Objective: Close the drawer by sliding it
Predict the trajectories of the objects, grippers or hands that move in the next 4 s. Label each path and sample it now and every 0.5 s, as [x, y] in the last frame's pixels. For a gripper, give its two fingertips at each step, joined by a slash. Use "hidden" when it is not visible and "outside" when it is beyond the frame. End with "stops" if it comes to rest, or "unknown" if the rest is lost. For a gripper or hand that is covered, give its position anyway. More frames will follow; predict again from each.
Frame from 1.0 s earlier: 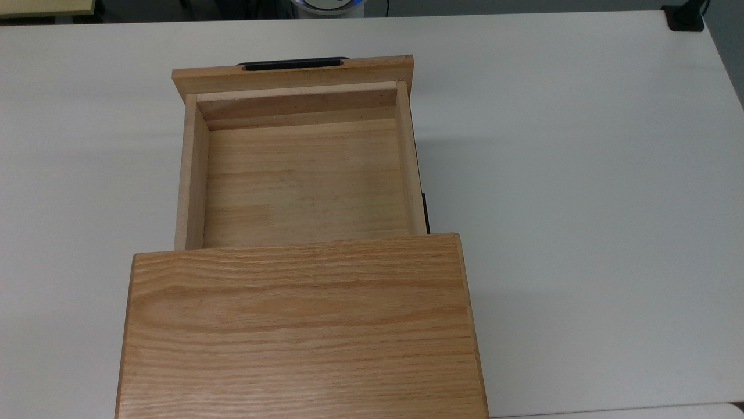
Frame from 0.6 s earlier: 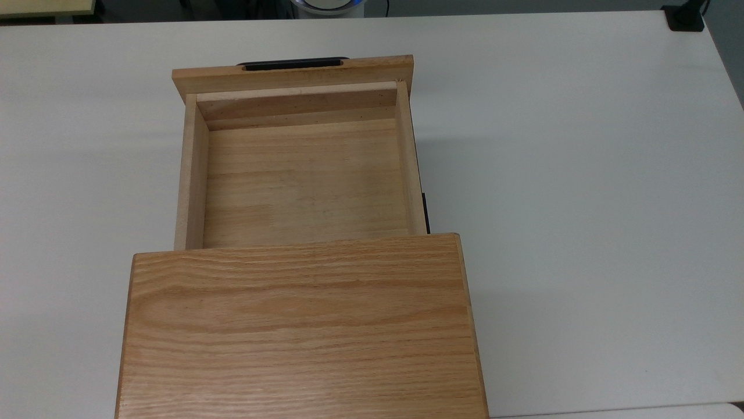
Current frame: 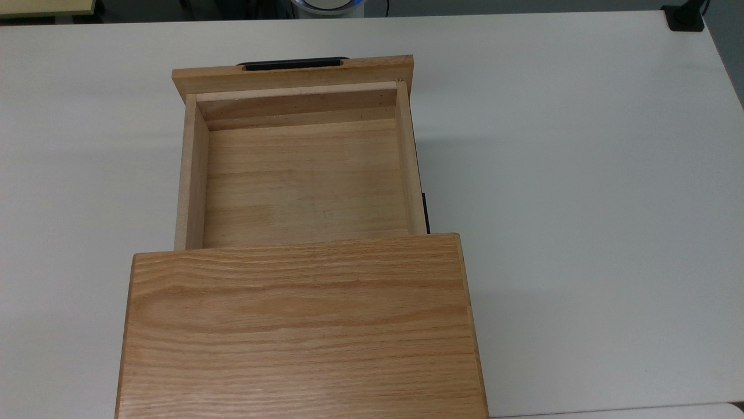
wooden drawer with black handle: [300, 165] [300, 165] [300, 165] [300, 165] [299, 198] [299, 273] [301, 353] [302, 367] [302, 368]
gripper: outside outside [285, 8]/[346, 23] [307, 36]/[327, 35] [306, 80]/[312, 80] [304, 170]/[311, 171] [309, 250]/[315, 251] [309, 257]/[318, 258] [278, 135]/[314, 143]

